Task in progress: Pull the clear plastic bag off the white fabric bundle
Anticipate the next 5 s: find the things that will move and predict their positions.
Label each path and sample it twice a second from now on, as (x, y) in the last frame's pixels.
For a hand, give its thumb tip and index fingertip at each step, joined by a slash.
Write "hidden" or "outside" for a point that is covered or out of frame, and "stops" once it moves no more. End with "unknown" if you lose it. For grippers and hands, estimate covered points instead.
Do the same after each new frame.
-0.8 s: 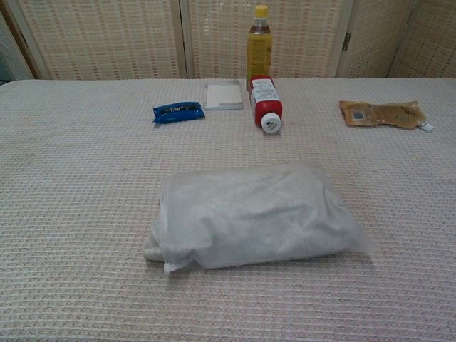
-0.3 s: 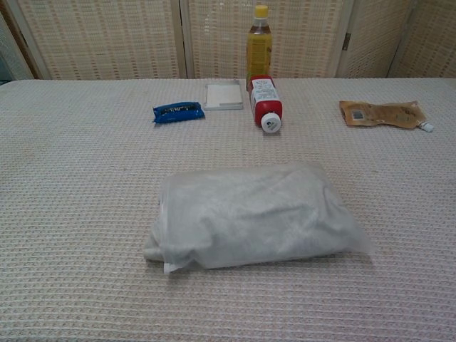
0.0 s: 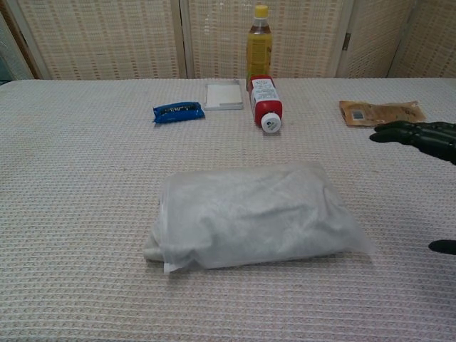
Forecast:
clear plastic bag: (256, 215) (256, 215) (233, 192) (236, 178) stops
white fabric bundle: (248, 217) (248, 217) (222, 194) (227, 185) stops
left robot hand: outside outside outside outside outside (43, 276)/(49, 241) (112, 273)/(116, 239) (172, 269)/(175, 237) (192, 262)/(195, 229) (206, 259)/(204, 229) (201, 242)/(195, 229)
right robot hand: (430, 246)/(371, 138) (309, 269)/(255, 175) (269, 213)/(229, 135) (283, 174)/(253, 105) (374, 177)/(343, 83) outside outside outside outside outside outside

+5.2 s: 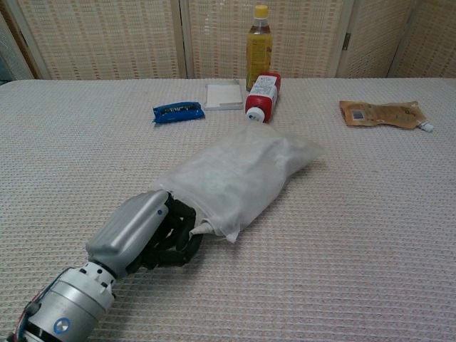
clear plastic bag: (236, 178) (236, 177) (230, 175) (226, 176) (223, 177) (222, 179) (222, 179) (223, 178) (222, 177) (220, 175) (237, 172)
white fabric bundle: (228, 184) (227, 180) (222, 177) (217, 177) (215, 178) (214, 180) (215, 180) (215, 179) (214, 178) (213, 176) (215, 174)
left robot hand: (199, 234)/(191, 229) (180, 223)/(173, 218) (155, 207)/(147, 202) (143, 200)/(137, 196) (136, 196)/(130, 191) (133, 193)/(127, 189) (135, 194)/(128, 190) (133, 192)/(126, 187) (131, 191)/(124, 187) (129, 190)/(122, 185) (118, 184)/(110, 179)
right robot hand: outside (455, 184)/(437, 97) (390, 188)/(361, 113) (339, 180)/(329, 142) (314, 177)/(315, 156) (315, 180)/(316, 162) (321, 186)/(321, 166) (313, 185)/(313, 165) (308, 183)/(309, 163) (304, 171)/(307, 163) (320, 169)/(323, 161)

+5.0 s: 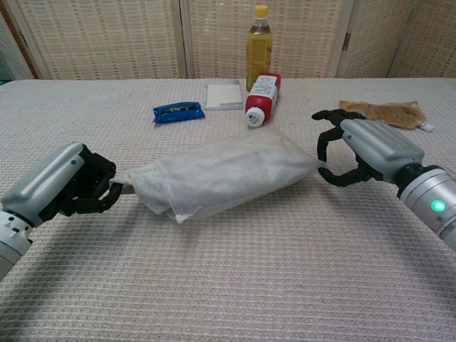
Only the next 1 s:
clear plastic bag: (237, 172) (303, 163) (362, 163)
white fabric bundle: (215, 174) (175, 180) (147, 197)
left robot hand: (118, 184)/(110, 179) (57, 168)/(51, 164) (19, 162)/(12, 157)
right robot hand: (320, 169)/(323, 161) (393, 154)/(397, 145) outside

